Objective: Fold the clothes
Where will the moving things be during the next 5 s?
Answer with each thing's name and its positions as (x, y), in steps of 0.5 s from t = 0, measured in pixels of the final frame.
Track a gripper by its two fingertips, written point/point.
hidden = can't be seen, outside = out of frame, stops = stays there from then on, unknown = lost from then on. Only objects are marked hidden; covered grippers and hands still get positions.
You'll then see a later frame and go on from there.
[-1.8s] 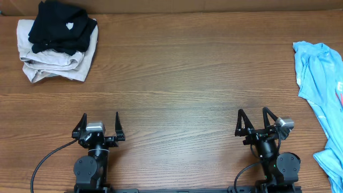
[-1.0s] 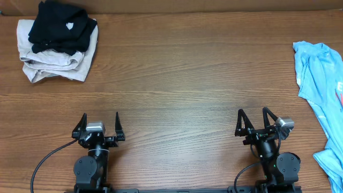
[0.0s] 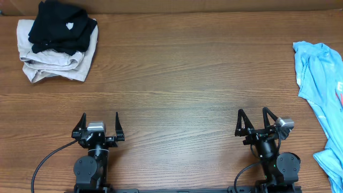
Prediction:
light blue printed T-shirt: (328, 102) (328, 102) (328, 102) (328, 102) (328, 102) (328, 102) (328, 102) (328, 102) (327, 100) (325, 98) (273, 100)
robot's left gripper: (86, 114)/(116, 113) (83, 108)/(115, 108) (79, 99)/(116, 105) (82, 61)/(118, 69) (98, 55)/(129, 62) (106, 56)/(134, 62) (110, 58)/(137, 62) (110, 58)/(137, 62) (110, 58)/(137, 62) (108, 42)/(136, 47) (68, 27)/(100, 27)
robot's right gripper: (238, 111)/(262, 109) (239, 110)/(263, 108) (261, 103)/(294, 99) (261, 55)/(299, 55) (300, 49)/(328, 64) (308, 78)/(325, 94) (299, 79)/(313, 90) (301, 87)/(308, 93) (304, 90)/(304, 91) (305, 74)/(305, 74) (202, 66)/(202, 66)

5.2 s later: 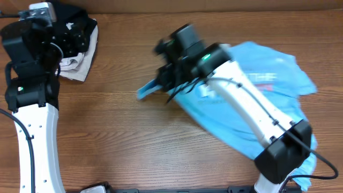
light blue printed T-shirt: (248, 101) (198, 105) (198, 105) (198, 105) (198, 105) (199, 102) (202, 99) (206, 96) (211, 93) stops
robot's left gripper: (47, 30)/(80, 25) (38, 37)/(71, 32) (94, 43)/(123, 51) (130, 53)/(153, 67) (129, 53)/(153, 66) (129, 53)/(153, 66) (127, 51)/(151, 64) (119, 54)/(146, 63) (110, 95)/(138, 95) (115, 125)/(141, 123) (116, 137)/(141, 135)
robot's right gripper: (156, 86)/(156, 86) (158, 98)/(168, 95) (224, 89)/(255, 95) (230, 114)/(245, 119) (235, 123)/(236, 124) (233, 100)/(235, 101) (248, 72)/(252, 74) (258, 48)/(276, 58) (269, 76)/(292, 89) (257, 119)/(279, 132) (252, 122)/(273, 136)

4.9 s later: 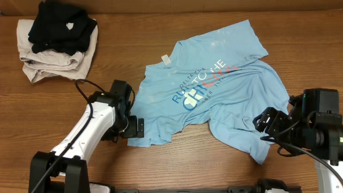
light blue printed T-shirt: (212, 92) (212, 92) (212, 92) (213, 92) (214, 92) (219, 83) (196, 78) stops
robot's left gripper: (115, 137)/(140, 135) (118, 138)/(142, 137) (124, 132)/(141, 131) (135, 140)/(139, 139) (136, 126)/(136, 126) (117, 37)/(118, 37) (98, 31)/(98, 31) stops
robot's right gripper: (252, 123)/(273, 136) (252, 119)/(273, 133) (252, 117)/(273, 130) (252, 116)/(273, 129) (251, 117)/(270, 129) (243, 129)/(261, 142) (230, 141)/(242, 152) (229, 137)/(238, 146) (220, 139)/(229, 146) (223, 139)/(229, 143) (228, 136)/(228, 136)

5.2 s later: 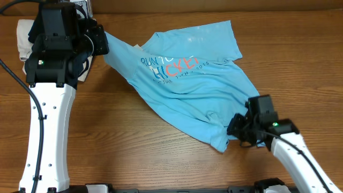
light blue printed T-shirt: (193, 78) (189, 75) (185, 72) (186, 73) (187, 74) (187, 74) (182, 74) stops
robot's left gripper: (99, 33)/(99, 33) (82, 22)/(82, 22) (18, 5)/(18, 5) outside outside outside (113, 3)/(113, 3) (111, 35)/(113, 35) (95, 38)/(121, 39) (85, 36)/(117, 34) (95, 82)/(126, 78)
robot's right gripper: (229, 129)/(229, 129) (294, 79)/(294, 79) outside outside outside (315, 14)/(315, 14) (288, 35)/(288, 35) (278, 64)/(280, 65) (268, 65)/(285, 77) (292, 65)/(317, 81) (279, 98)/(302, 114)

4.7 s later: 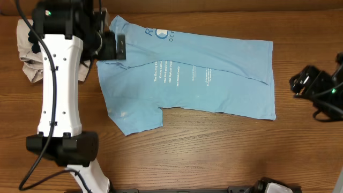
light blue printed T-shirt: (182, 76) (182, 76) (183, 75) (183, 75) (184, 74) (187, 73) (189, 72) (189, 73) (189, 75) (187, 71) (186, 67)
robot's left gripper: (95, 58)/(125, 56) (101, 104)/(129, 97) (112, 127)/(134, 119) (120, 129)/(131, 125) (129, 120)/(129, 120) (128, 99)/(128, 99) (126, 94)/(126, 94) (113, 73)/(113, 73) (106, 79)/(106, 79) (109, 45)/(109, 45) (118, 39)/(118, 39)
robot's right gripper: (288, 83)/(313, 99) (270, 104)/(291, 118) (267, 106)/(285, 119) (265, 108)/(282, 121) (267, 105)/(277, 113) (258, 110)/(268, 119) (262, 115)/(266, 119) (262, 127)/(262, 127) (267, 129)/(267, 129) (274, 105)/(274, 105) (270, 88)/(270, 88)

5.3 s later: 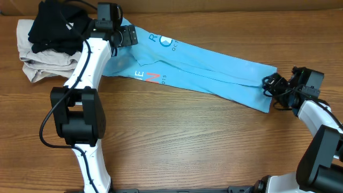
light blue printed T-shirt: (186, 67) (186, 67) (186, 67) (199, 72) (210, 76) (198, 72) (193, 71) stops
robot's left gripper: (109, 39)/(133, 35) (97, 46)/(123, 42) (91, 49)/(119, 46) (90, 50)/(117, 46) (90, 50)/(118, 46) (90, 48)/(118, 44) (90, 45)/(118, 42) (96, 45)/(123, 41) (98, 46)/(124, 42) (98, 43)/(124, 40) (109, 36)/(134, 38)
robot's right gripper: (262, 80)/(277, 92) (259, 89)/(276, 101) (258, 87)/(263, 91) (283, 106)/(284, 106) (296, 82)/(296, 82) (235, 63)/(235, 63) (208, 59)/(228, 68) (220, 64)/(236, 73) (219, 72)/(221, 73) (209, 52)/(211, 52) (211, 63)/(230, 73)

